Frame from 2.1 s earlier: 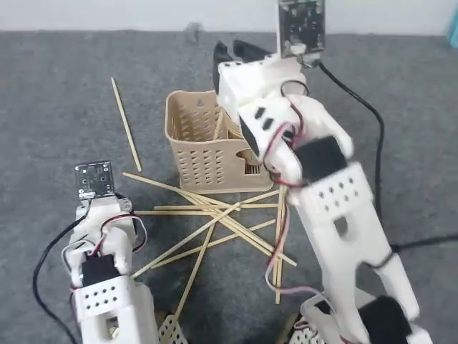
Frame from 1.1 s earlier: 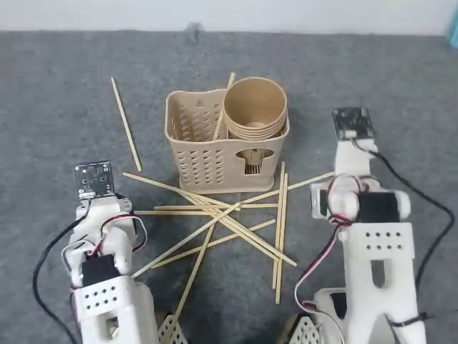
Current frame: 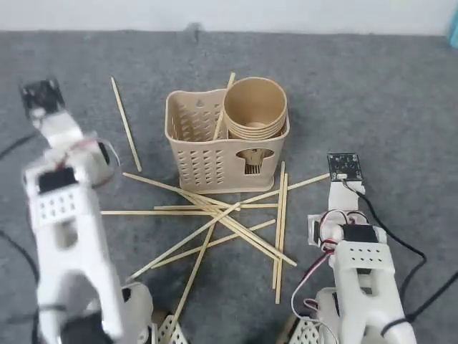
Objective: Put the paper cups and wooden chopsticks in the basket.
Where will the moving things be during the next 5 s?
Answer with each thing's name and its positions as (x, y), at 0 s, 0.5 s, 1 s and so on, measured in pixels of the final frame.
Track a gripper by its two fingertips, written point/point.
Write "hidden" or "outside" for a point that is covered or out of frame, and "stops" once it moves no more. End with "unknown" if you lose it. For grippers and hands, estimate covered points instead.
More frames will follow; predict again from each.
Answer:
wooden chopstick: (126, 124) (126, 124) (126, 124) (127, 123) (126, 124) (125, 126) (123, 123) (119, 121) (123, 135) (111, 125) (95, 109)
left gripper: (82, 159)/(98, 155) (80, 118)/(97, 113) (92, 118)/(108, 113) (104, 117)/(120, 113) (113, 116)/(126, 113) (119, 115)/(123, 113) (115, 102)/(119, 100) (111, 94)/(115, 93) (116, 102)/(121, 100) (104, 94)/(110, 92) (88, 81)/(94, 80)

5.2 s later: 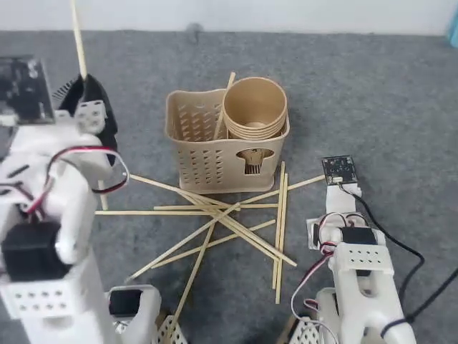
wooden chopstick: (89, 102) (80, 90) (102, 63) (157, 64) (182, 68) (192, 88) (202, 100) (213, 112) (219, 119) stops
left gripper: (81, 76)/(88, 75) (72, 78)/(79, 76) (87, 46)/(97, 43) (149, 49)/(159, 48) (170, 41)/(181, 40) (154, 53)/(176, 54) (138, 95)/(158, 92) (122, 136)/(141, 129) (118, 167)/(133, 157) (128, 180)/(140, 170) (132, 184)/(139, 177)

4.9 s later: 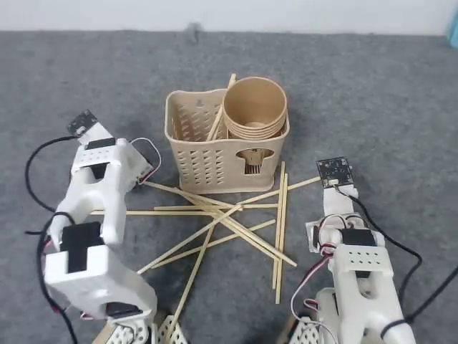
wooden chopstick: (183, 193) (166, 215) (160, 196) (137, 156) (104, 124) (103, 91) (138, 85) (175, 118) (216, 118) stops
wooden chopstick: (216, 207) (223, 231) (222, 227) stops
left gripper: (132, 184)/(140, 176) (133, 183)/(137, 181) (122, 161)/(127, 158) (91, 109)/(96, 105) (60, 79)/(67, 73) (52, 63)/(61, 56) (96, 43)/(105, 37) (137, 47)/(172, 45) (93, 94)/(116, 88) (101, 169)/(120, 163) (85, 187)/(101, 178)
right gripper: (323, 231)/(336, 230) (321, 232)/(334, 230) (321, 232)/(334, 230) (321, 232)/(334, 230) (321, 232)/(334, 230) (321, 232)/(334, 230) (321, 232)/(334, 230) (321, 232)/(334, 230) (321, 232)/(334, 230) (321, 232)/(334, 230) (299, 231)/(312, 228)

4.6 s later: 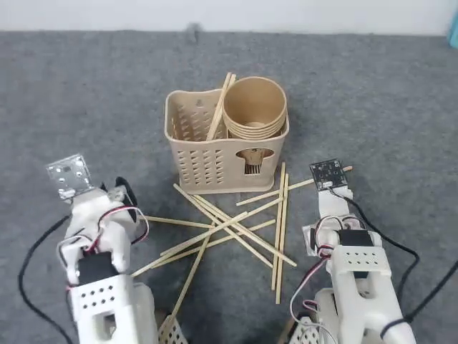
wooden chopstick: (188, 282) (188, 282) (188, 282) (188, 282) (188, 282) (206, 275) (225, 268) (249, 248) (283, 209) (336, 165) (346, 131)
wooden chopstick: (222, 226) (222, 226) (222, 226) (222, 226) (222, 226) (229, 220) (236, 213) (253, 204) (287, 190) (327, 172) (329, 160)
left gripper: (102, 183)/(120, 178) (81, 188)/(97, 178) (57, 192)/(70, 182) (59, 191)/(72, 181) (61, 191)/(74, 181) stops
right gripper: (321, 232)/(334, 230) (293, 231)/(306, 227) (233, 244)/(245, 238) (214, 252)/(226, 247) (196, 259)/(208, 257) (208, 258)/(217, 255) (220, 257)/(227, 254) (242, 242)/(247, 240) (280, 209)/(285, 207) (333, 154)/(340, 154) (346, 120)/(354, 124)

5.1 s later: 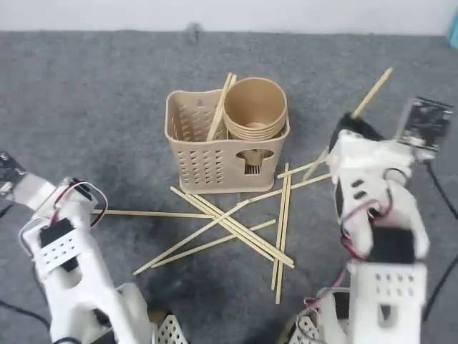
wooden chopstick: (348, 124) (298, 91) (236, 62) (197, 109) (185, 126) stops
wooden chopstick: (330, 158) (330, 158) (330, 158) (330, 158) (330, 158) (330, 158) (330, 159) (331, 160) (332, 161) (343, 165) (353, 168)
right gripper: (348, 113)/(356, 118) (295, 83)/(305, 87) (234, 51)/(243, 53) (201, 87)/(220, 83) (261, 108)/(284, 103) (333, 141)/(352, 142) (350, 148)/(364, 151) (354, 146)/(364, 150) (358, 144)/(363, 149) (365, 145)/(368, 150) (375, 148)/(379, 152)

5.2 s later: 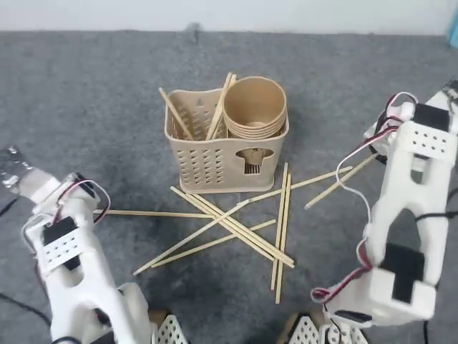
wooden chopstick: (356, 169) (344, 153) (323, 130) (272, 82) (233, 49) (219, 84) (211, 114) (210, 118) stops
left gripper: (65, 184)/(79, 174) (67, 183)/(81, 173) (69, 183)/(82, 173) (69, 183)/(82, 173) (69, 183)/(82, 173) (69, 183)/(82, 173) (69, 183)/(82, 173) (72, 183)/(85, 173) (75, 183)/(89, 174) (79, 185)/(93, 176) (80, 186)/(94, 177)
right gripper: (379, 148)/(383, 153) (361, 126)/(367, 131) (336, 98)/(344, 103) (283, 49)/(293, 53) (243, 9)/(252, 11) (232, 14)/(242, 13) (241, 36)/(253, 35) (261, 111)/(273, 110) (283, 200)/(294, 198) (289, 235)/(300, 230) (282, 224)/(293, 220)

